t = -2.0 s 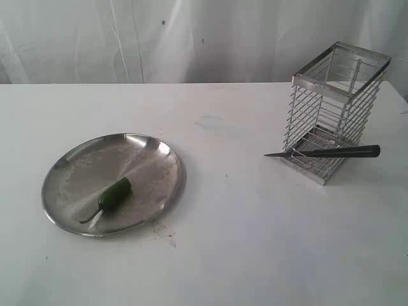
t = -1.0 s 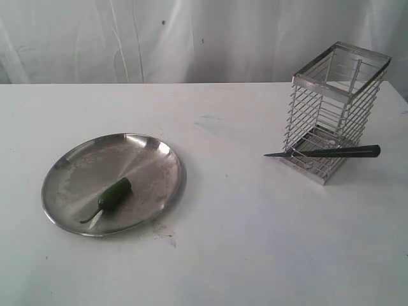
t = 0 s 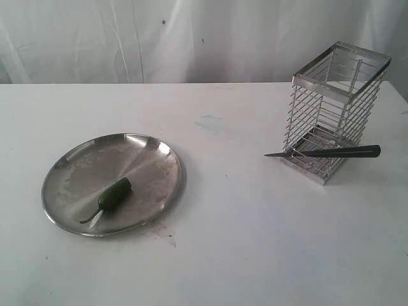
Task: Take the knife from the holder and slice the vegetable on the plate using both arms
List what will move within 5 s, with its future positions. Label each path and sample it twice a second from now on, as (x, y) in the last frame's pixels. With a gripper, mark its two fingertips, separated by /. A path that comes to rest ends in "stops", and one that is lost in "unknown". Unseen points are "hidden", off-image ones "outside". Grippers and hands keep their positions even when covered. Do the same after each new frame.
black knife: (323, 153) (323, 153) (323, 153) (323, 153) (323, 153) (323, 153) (323, 153) (324, 151) (329, 155) (334, 158) (340, 161)
wire knife holder: (333, 114) (333, 114) (333, 114) (333, 114) (333, 114) (333, 114) (333, 114) (333, 114) (337, 117) (341, 119) (347, 121)
right gripper: outside outside outside outside (365, 134)/(386, 163) (336, 138)/(357, 167) (342, 147)/(351, 161) (342, 145)/(351, 159) (350, 148)/(359, 162) (358, 150)/(367, 165) (368, 151)/(377, 166)

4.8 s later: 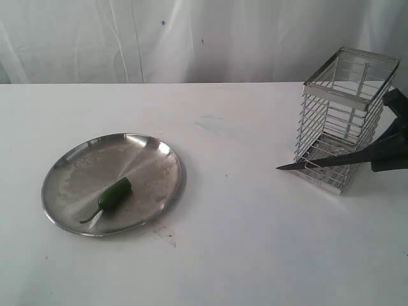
black knife: (337, 161) (346, 161) (357, 159) (356, 168) stops
wire knife holder: (344, 121) (353, 121) (366, 122) (369, 128) stops
right gripper: (363, 151)/(372, 166) (375, 150)/(384, 166) (380, 151)/(390, 166) (381, 175)/(400, 187) (379, 178)/(404, 194) (393, 182)/(406, 196) (402, 185)/(407, 198) outside outside outside (396, 163)/(407, 175)

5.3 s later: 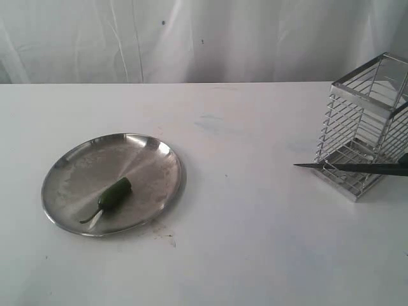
black knife: (355, 168) (357, 170) (364, 172) (372, 172) (379, 173) (381, 174) (379, 182) (379, 182) (379, 182) (379, 182) (367, 171)
wire knife holder: (368, 128) (371, 129) (378, 132) (385, 133) (390, 136) (395, 137) (395, 144) (395, 144) (395, 144) (395, 144) (388, 137)
right gripper: (398, 161)/(407, 175) (400, 162)/(407, 176) (404, 164)/(407, 177) outside outside outside outside outside (355, 77)/(359, 86) (353, 106)/(358, 115) (345, 106)/(352, 117)

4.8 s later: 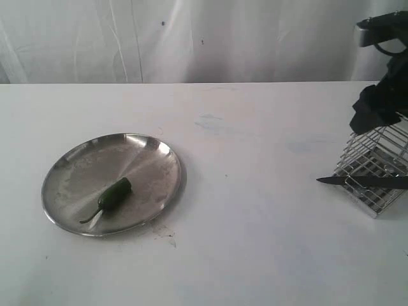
black knife: (379, 182) (349, 154) (336, 137) (335, 135) (335, 135) (335, 135) hidden hidden hidden hidden hidden
wire knife holder: (395, 144) (377, 126) (369, 113) (368, 111) (368, 111) (368, 111) (368, 111) (368, 111) (368, 111) (368, 110) (374, 111)
right gripper: (351, 124)/(357, 132) (335, 80)/(345, 96) (324, 61)/(329, 79) (326, 48)/(328, 63) (306, 104)/(315, 111) (309, 182)/(320, 183) (324, 199)/(337, 198) (342, 196)/(356, 194) (346, 194)/(360, 192) (347, 185)/(361, 183) (337, 180)/(350, 180)

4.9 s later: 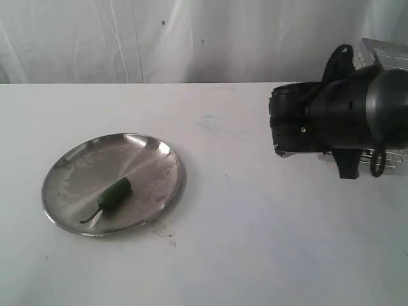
black knife: hidden hidden (324, 145) (327, 146) (331, 144) (339, 128) (318, 96) (255, 104) (218, 145) (197, 153) (193, 149)
wire knife holder: (376, 108) (364, 124) (364, 131) (365, 130) (370, 133) (373, 135) stops
right gripper: (342, 177)/(356, 177) (318, 191)/(329, 193) (305, 175)/(316, 180) (301, 170)/(311, 178) (301, 160)/(311, 169) (311, 131)/(320, 143) (308, 91)/(312, 104) (269, 94)/(267, 109) (238, 136)/(241, 148) (221, 156)/(233, 163) (217, 150)/(232, 161)

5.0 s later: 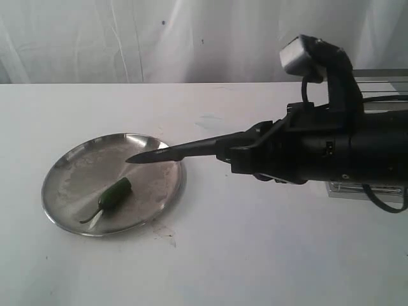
black knife: (193, 149) (174, 126) (185, 135) (178, 143) (172, 152) (166, 152) (163, 152) (161, 161) (159, 155) (166, 141) (175, 123)
left gripper: outside outside (127, 205)/(115, 224) (144, 190)/(138, 205) (161, 175)/(161, 185) (171, 165)/(175, 172) (172, 165)/(175, 171) (172, 170)/(175, 177) (168, 182)/(170, 189) (147, 171)/(149, 184) (122, 154)/(124, 174)
right gripper: (217, 150)/(232, 161) (207, 123)/(205, 130) (209, 131)/(207, 138) (203, 141)/(201, 148) (197, 150)/(195, 157) (193, 168)/(190, 176) (191, 193)/(186, 202) (189, 203)/(189, 212) (184, 201)/(193, 211) (186, 192)/(194, 203) (190, 181)/(195, 194)

